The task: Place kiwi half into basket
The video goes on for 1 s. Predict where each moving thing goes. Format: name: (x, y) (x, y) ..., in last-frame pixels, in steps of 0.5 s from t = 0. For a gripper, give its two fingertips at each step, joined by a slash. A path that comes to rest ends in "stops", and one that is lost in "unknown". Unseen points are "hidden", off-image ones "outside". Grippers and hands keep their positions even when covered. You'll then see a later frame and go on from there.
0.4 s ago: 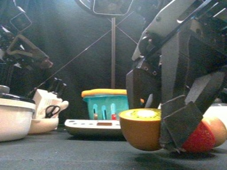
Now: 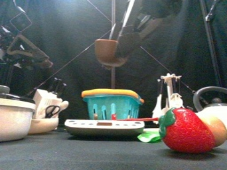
kiwi half: (109, 53) (98, 60) (106, 88)
right gripper: (119, 65)/(107, 68) (98, 65)/(96, 62) (108, 92)/(103, 89)

